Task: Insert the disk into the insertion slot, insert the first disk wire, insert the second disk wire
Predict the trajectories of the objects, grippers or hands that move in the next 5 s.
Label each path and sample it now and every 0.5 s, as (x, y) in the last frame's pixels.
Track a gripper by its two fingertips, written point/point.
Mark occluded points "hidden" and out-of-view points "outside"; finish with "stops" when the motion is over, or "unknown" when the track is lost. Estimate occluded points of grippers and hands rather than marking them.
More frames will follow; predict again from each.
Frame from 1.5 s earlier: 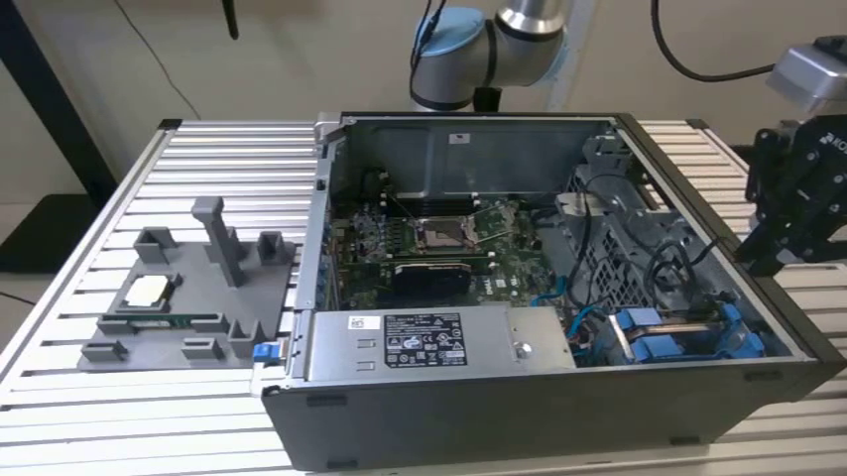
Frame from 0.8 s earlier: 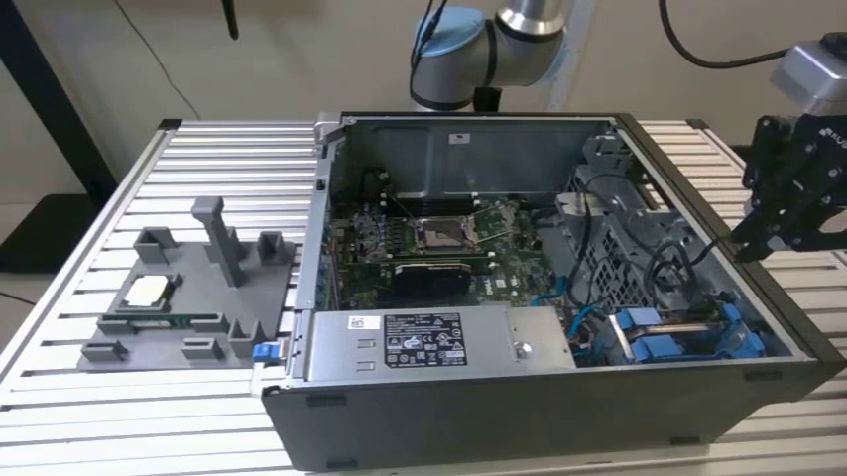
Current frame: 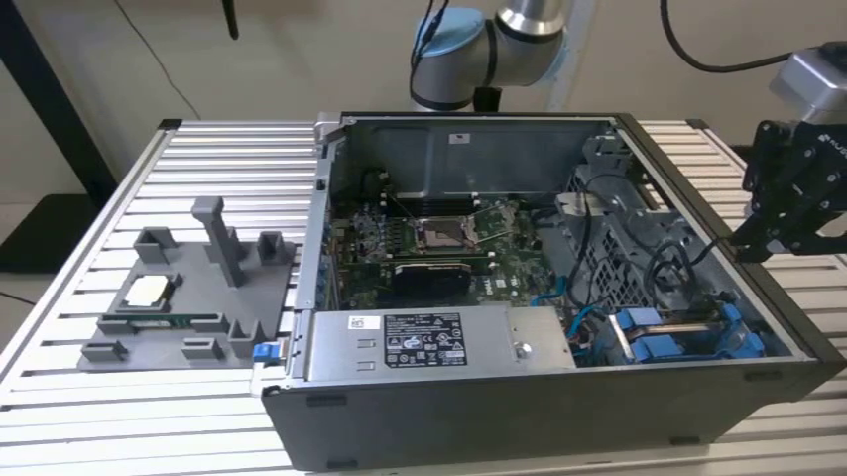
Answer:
black disk cable: (692, 260) (691, 260) (691, 259) (690, 258) (690, 258) (688, 257) (683, 255) (678, 254) (673, 254) (668, 255) (663, 256)
gripper: (740, 243)/(751, 258) (738, 240)/(749, 256) (738, 242)/(747, 256) (740, 246)/(745, 252) (740, 246)/(744, 252) (738, 246)/(742, 251) (730, 244)/(734, 250) (717, 246)/(721, 251) (705, 249)/(709, 254) (695, 253)/(698, 259) (686, 262)/(690, 267)

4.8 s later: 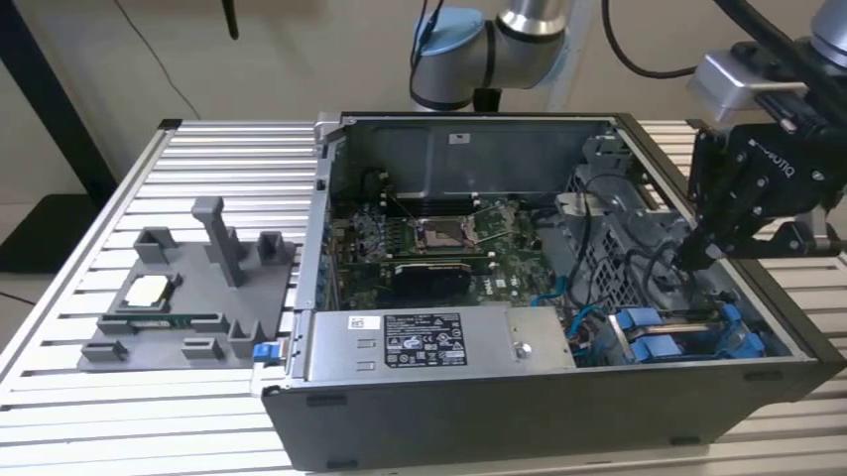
gripper: (689, 258)/(693, 263) (682, 268)/(686, 273) (675, 275)/(678, 281) (671, 280)/(675, 286) (671, 284)/(675, 290) (676, 287)/(680, 292) (682, 289)/(686, 294) (682, 289)/(687, 294) (680, 292)/(685, 297) stops

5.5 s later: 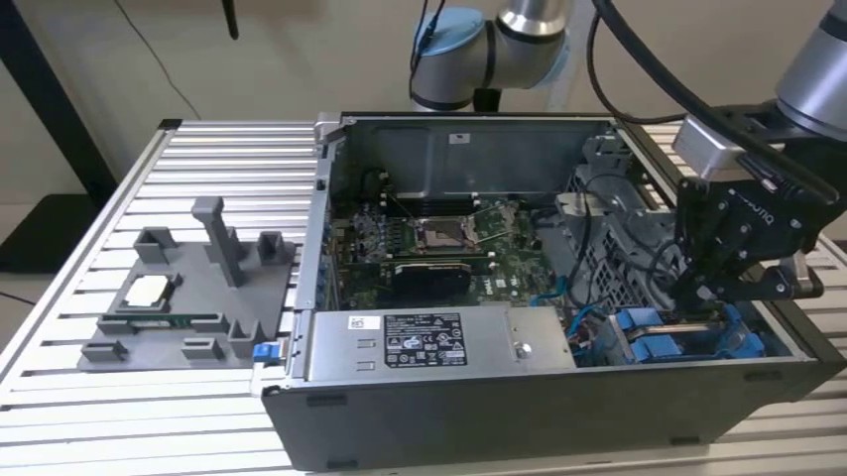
black disk cable: (666, 270) (666, 270) (667, 271) (666, 272) (666, 272) (669, 271) (676, 269) (682, 268) stops
gripper: (682, 298)/(686, 304) (683, 299)/(687, 304) (683, 300)/(687, 305) (681, 302)/(685, 307) (678, 304)/(683, 310) (681, 293)/(691, 306) (688, 283)/(698, 296) (695, 274)/(705, 287) (706, 259)/(716, 272) stops

